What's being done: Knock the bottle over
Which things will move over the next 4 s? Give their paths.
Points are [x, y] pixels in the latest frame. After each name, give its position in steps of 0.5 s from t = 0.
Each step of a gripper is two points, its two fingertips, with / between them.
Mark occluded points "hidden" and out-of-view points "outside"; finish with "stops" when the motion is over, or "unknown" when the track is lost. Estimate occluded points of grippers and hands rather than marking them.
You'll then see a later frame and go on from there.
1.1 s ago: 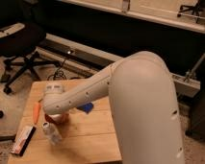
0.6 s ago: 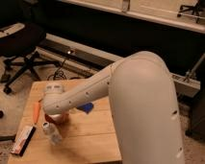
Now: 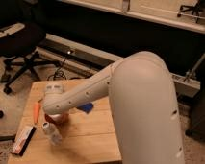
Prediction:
clear plastic bottle: [52, 134] [52, 134] [52, 134] [52, 134] [52, 134] [52, 134] [52, 134] [59, 132] [91, 126]
robot's right gripper: [71, 111]/[47, 110] [70, 111]/[47, 110] [70, 109]/[47, 107] [67, 105]/[45, 103] [40, 107]/[32, 106] [22, 133]/[20, 133] [32, 147]/[30, 147] [55, 123]/[54, 123] [73, 104]/[71, 104]

